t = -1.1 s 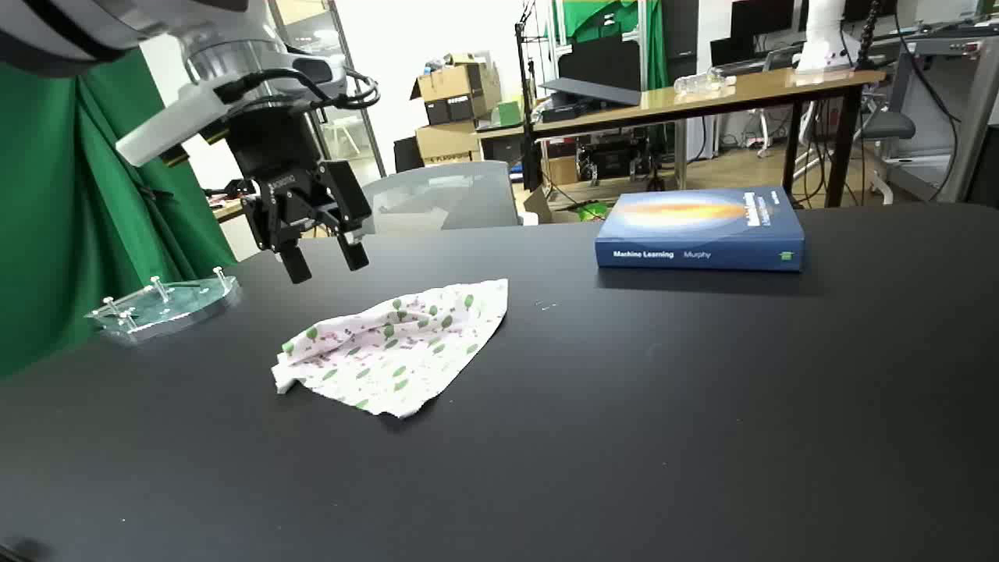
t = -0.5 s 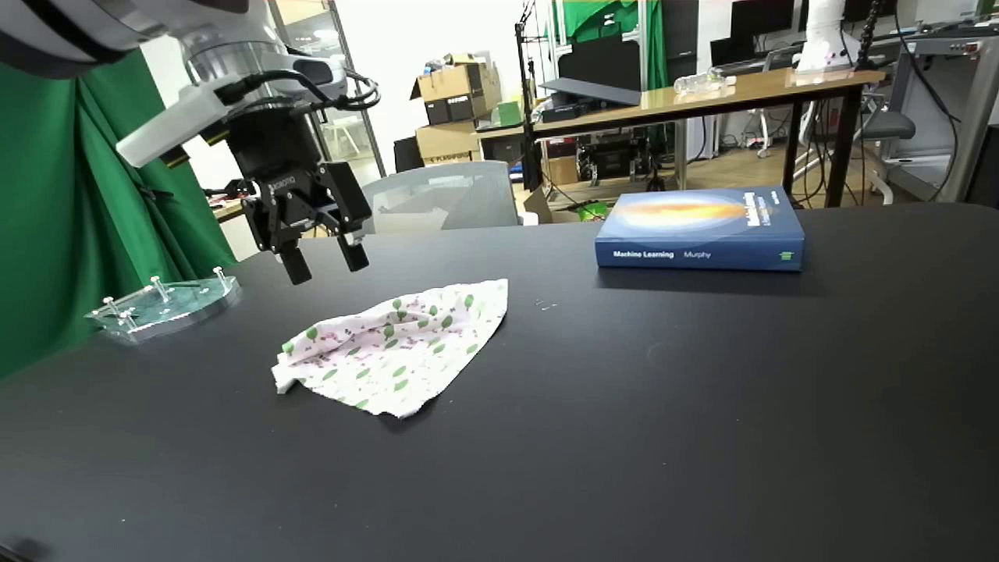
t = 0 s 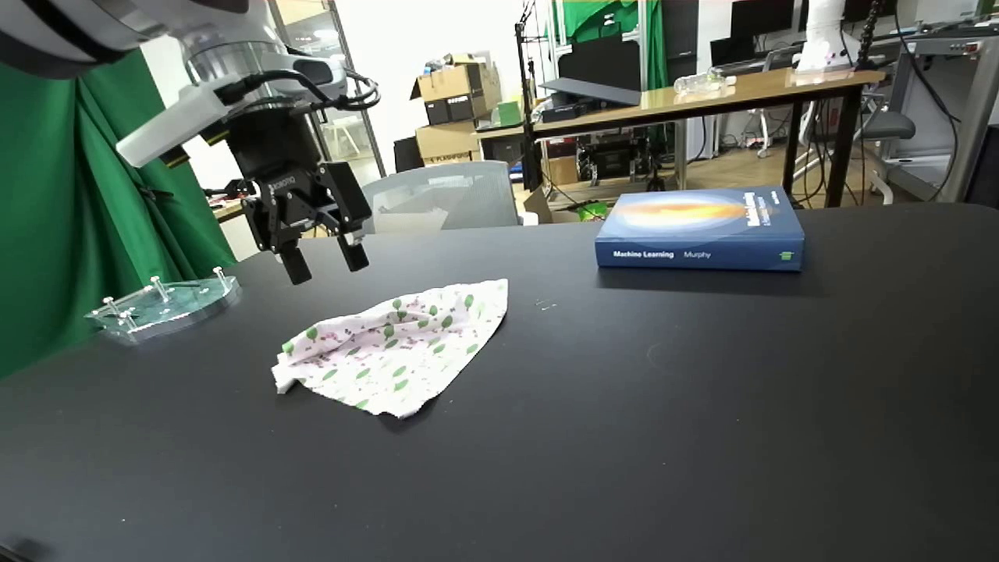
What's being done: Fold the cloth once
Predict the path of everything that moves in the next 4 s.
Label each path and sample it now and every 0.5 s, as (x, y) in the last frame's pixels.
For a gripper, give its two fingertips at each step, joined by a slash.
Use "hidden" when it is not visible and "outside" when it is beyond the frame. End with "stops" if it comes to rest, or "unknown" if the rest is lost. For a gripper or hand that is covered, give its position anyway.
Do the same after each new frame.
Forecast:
white cloth with green and pink pattern: (397, 345) (397, 345) (397, 345) (397, 345) (397, 344) (399, 330) (404, 291) (391, 300) (378, 314)
black two-finger gripper: (301, 281)/(359, 267) (323, 280)/(377, 270) (345, 280)/(395, 274) (370, 287)/(410, 286) (395, 300)/(413, 302) (401, 279)/(407, 280) (390, 223)/(396, 222) (348, 252)/(354, 249) (340, 274)/(348, 269)

